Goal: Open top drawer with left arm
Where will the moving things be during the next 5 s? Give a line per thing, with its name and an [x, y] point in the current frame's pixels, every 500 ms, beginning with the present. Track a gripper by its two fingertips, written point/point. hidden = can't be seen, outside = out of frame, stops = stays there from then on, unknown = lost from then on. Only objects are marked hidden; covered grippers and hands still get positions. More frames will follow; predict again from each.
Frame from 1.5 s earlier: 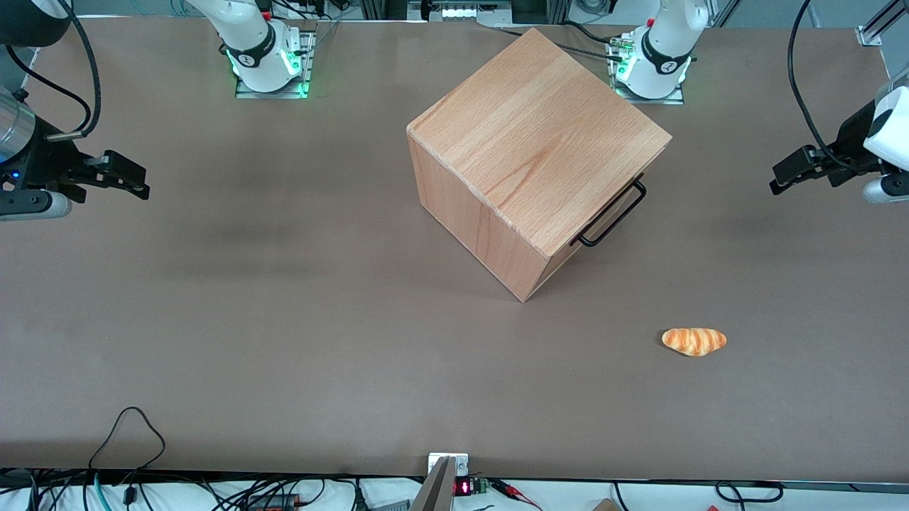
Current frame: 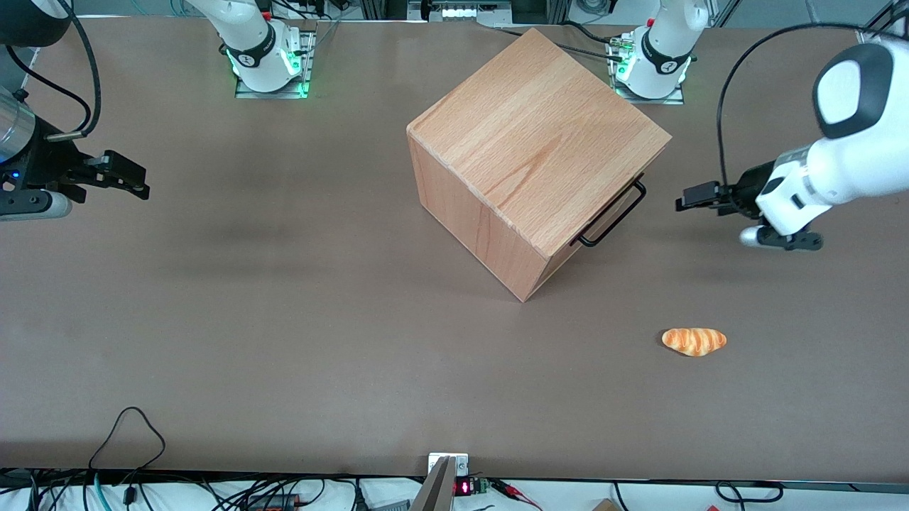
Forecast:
wooden top drawer with black handle: [551, 166] [551, 166] [551, 166] [551, 166] [551, 166] [555, 170] [571, 184] [596, 206] [627, 233] stops
gripper: [678, 206]/[716, 211] [648, 210]/[683, 223] [616, 206]/[650, 225] [617, 210]/[650, 234] [618, 215]/[650, 241] [620, 216]/[652, 243] [624, 223]/[657, 250] [667, 251]/[705, 274] [705, 270]/[749, 291] [722, 272]/[768, 293] [734, 240]/[781, 261]

